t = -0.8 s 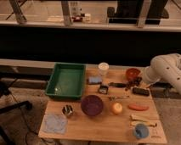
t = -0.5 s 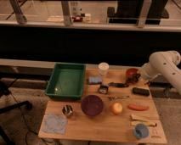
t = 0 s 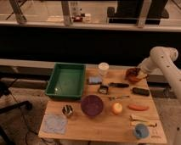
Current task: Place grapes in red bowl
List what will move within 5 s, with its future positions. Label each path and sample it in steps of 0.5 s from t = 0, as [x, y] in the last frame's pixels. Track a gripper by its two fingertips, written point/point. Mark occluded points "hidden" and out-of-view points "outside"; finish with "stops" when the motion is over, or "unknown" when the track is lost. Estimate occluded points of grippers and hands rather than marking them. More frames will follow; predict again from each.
robot's right gripper: [137, 74]/[137, 72] [136, 70]/[136, 69] [136, 72]/[136, 70] [135, 71]/[135, 69] [134, 71]/[134, 68] [135, 73]/[135, 69] [136, 74]/[136, 72] [137, 76]/[137, 71] [135, 77]/[136, 71] [137, 80]/[137, 69] [136, 78]/[137, 69]

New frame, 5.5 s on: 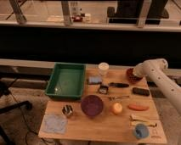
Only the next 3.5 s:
robot's right gripper: [133, 72]/[134, 71] [136, 74]/[136, 72] [135, 76]/[136, 73] [135, 74]/[135, 73] [135, 76]/[135, 75] [136, 77]/[136, 76] [135, 78]/[135, 76] [134, 78]/[134, 77]

